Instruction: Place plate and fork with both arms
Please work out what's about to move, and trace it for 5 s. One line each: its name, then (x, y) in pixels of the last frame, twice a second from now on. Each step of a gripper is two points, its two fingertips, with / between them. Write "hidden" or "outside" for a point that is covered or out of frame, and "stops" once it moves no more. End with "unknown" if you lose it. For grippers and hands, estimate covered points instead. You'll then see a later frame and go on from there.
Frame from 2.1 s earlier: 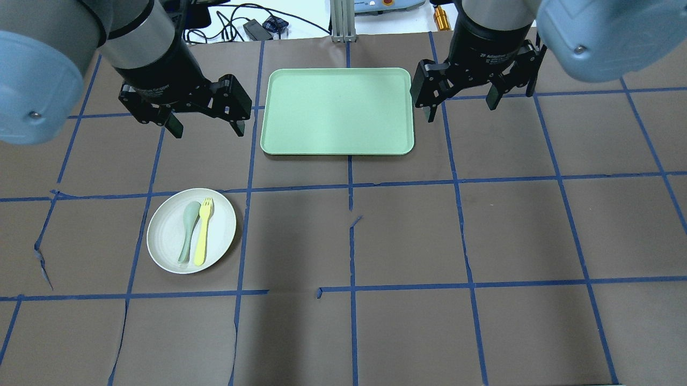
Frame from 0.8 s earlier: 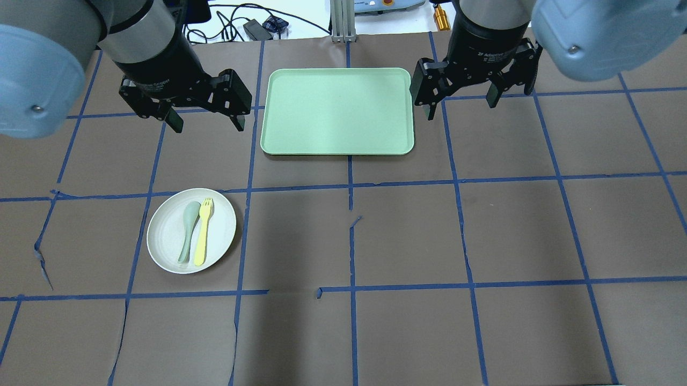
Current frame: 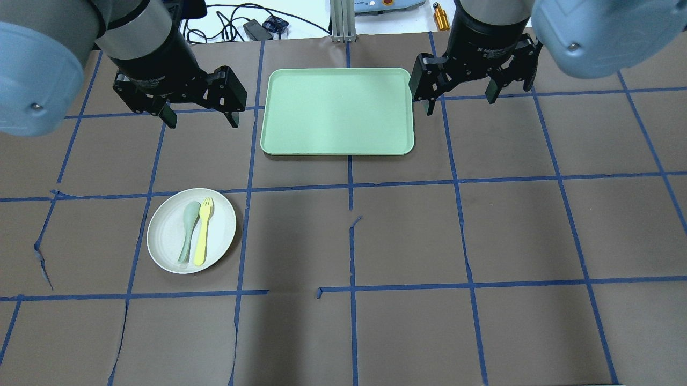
white round plate: (191, 231) (191, 231) (191, 231) (190, 231) (188, 232) (193, 230) (230, 171) (275, 118) (293, 113) (310, 107) (321, 104)
yellow plastic fork: (203, 231) (203, 231) (203, 231) (202, 231) (200, 233) (204, 232) (240, 174) (281, 121) (298, 116) (314, 111) (324, 107)
pale green spoon: (189, 229) (189, 229) (189, 229) (188, 230) (185, 232) (190, 230) (226, 174) (266, 124) (284, 118) (301, 112) (311, 108)
robot's left gripper: (177, 123)/(234, 122) (157, 140)/(210, 135) (129, 198)/(168, 194) (131, 240)/(164, 235) (140, 246)/(161, 243) (154, 237)/(158, 237) (190, 185)/(191, 185) (244, 128)/(245, 127) (280, 110)/(281, 110) (285, 113)/(287, 112) (241, 117)/(268, 108)

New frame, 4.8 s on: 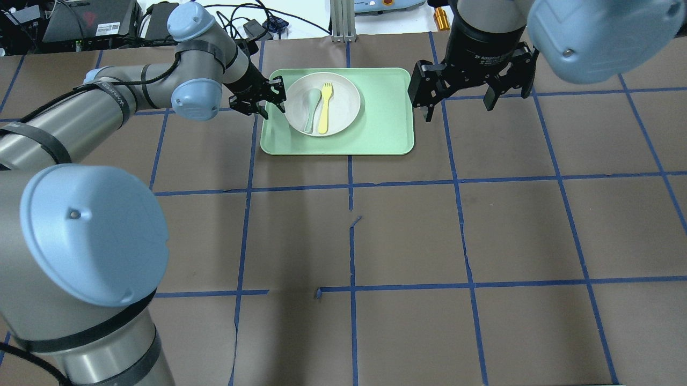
robot's left gripper: (265, 115)/(280, 109) (205, 118)/(246, 108) (173, 130)/(226, 120) (180, 148)/(235, 140) stops
robot's right gripper: (429, 116)/(485, 106) (430, 115)/(487, 105) (430, 115)/(487, 105) (414, 99)/(468, 92) (363, 93)/(406, 88) (331, 108)/(365, 105) (324, 114)/(348, 113) (319, 114)/(341, 114) (322, 115)/(337, 115) stops

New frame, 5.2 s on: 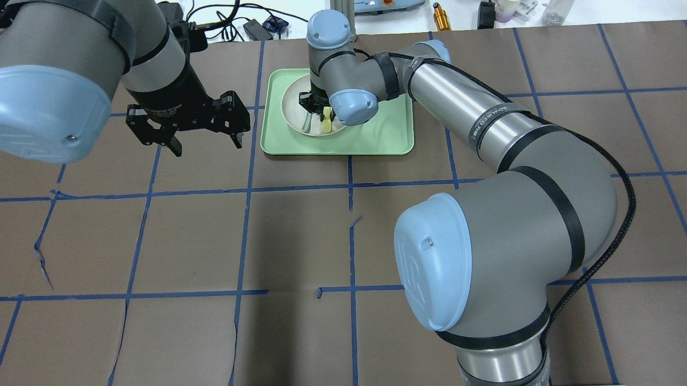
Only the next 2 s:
yellow plastic fork: (326, 107) (338, 94) (374, 99) (384, 114) (384, 114)
robot's right gripper: (324, 116)/(333, 116) (333, 98)/(342, 98) (376, 107)/(385, 107) (379, 117)/(392, 117) (387, 100)/(427, 98)

